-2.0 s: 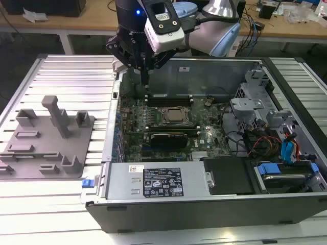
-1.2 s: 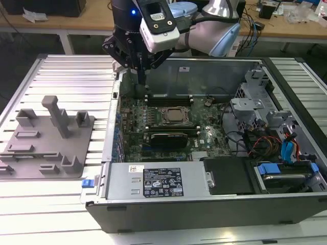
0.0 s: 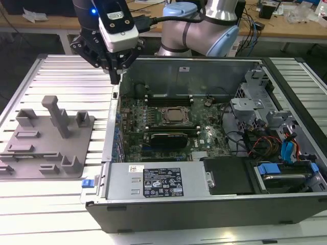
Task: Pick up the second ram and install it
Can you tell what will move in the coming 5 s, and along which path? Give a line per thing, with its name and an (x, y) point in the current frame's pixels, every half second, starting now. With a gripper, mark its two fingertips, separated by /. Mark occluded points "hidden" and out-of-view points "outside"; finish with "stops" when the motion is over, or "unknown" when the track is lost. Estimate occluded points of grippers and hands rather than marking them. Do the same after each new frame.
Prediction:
gripper: (117, 91)/(117, 91) (108, 91)/(108, 91) (101, 91)/(101, 91) (94, 92)/(94, 92) (85, 93)/(85, 93) (71, 94)/(71, 94) (61, 95)/(61, 95) (52, 97)/(52, 97) (44, 99)/(44, 99) (37, 102)/(37, 102) (32, 105)/(32, 105)

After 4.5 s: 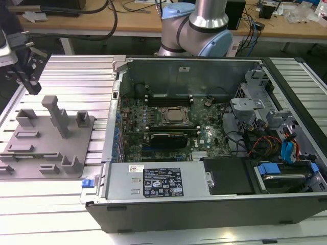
gripper: (37, 102)/(37, 102) (32, 105)/(32, 105) (27, 109)/(27, 109) (27, 112)/(27, 112) (24, 119)/(24, 119) (20, 126)/(20, 126) (21, 129)/(21, 129) (21, 129)/(21, 129) (21, 129)/(21, 129) (21, 130)/(21, 130) (20, 132)/(20, 132)

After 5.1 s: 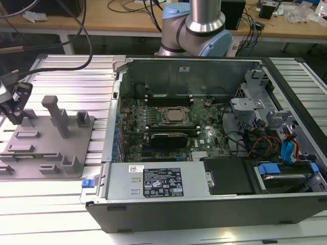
gripper: (19, 132)/(19, 132) (19, 133)/(19, 133) (19, 134)/(19, 134) (19, 135)/(19, 135) (20, 136)/(20, 136) (20, 137)/(20, 137) (21, 137)/(21, 137) (21, 138)/(21, 138) (22, 138)/(22, 138) (21, 140)/(21, 140) (20, 146)/(20, 146)

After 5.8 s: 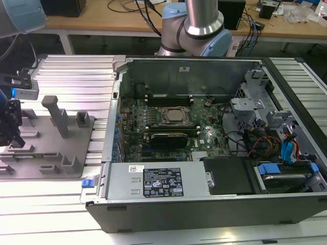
gripper: (21, 155)/(21, 155) (23, 159)/(23, 159) (23, 161)/(23, 161) (24, 160)/(23, 161) (23, 159)/(21, 163) (24, 159)/(22, 164) (24, 161)/(22, 165) stops

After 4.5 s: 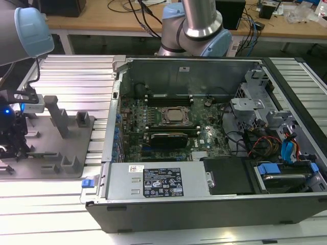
green RAM stick: (29, 155) (29, 155) (29, 155) (29, 155) (28, 153) (27, 151) (26, 148) (21, 137) (18, 129) (15, 120) (11, 108)
gripper: (26, 163)/(25, 167) (26, 162)/(24, 166) (25, 162)/(23, 166) (24, 164)/(24, 164) (24, 164)/(24, 164) (23, 163)/(23, 163) (18, 157)/(18, 157) (9, 147)/(9, 147) (2, 138)/(2, 138) outside outside

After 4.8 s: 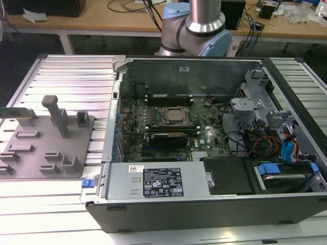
green RAM stick: (13, 113) (9, 100) (6, 89) (4, 80) (4, 79) (5, 79) (7, 79) (10, 79) (12, 79) (14, 79) (17, 79)

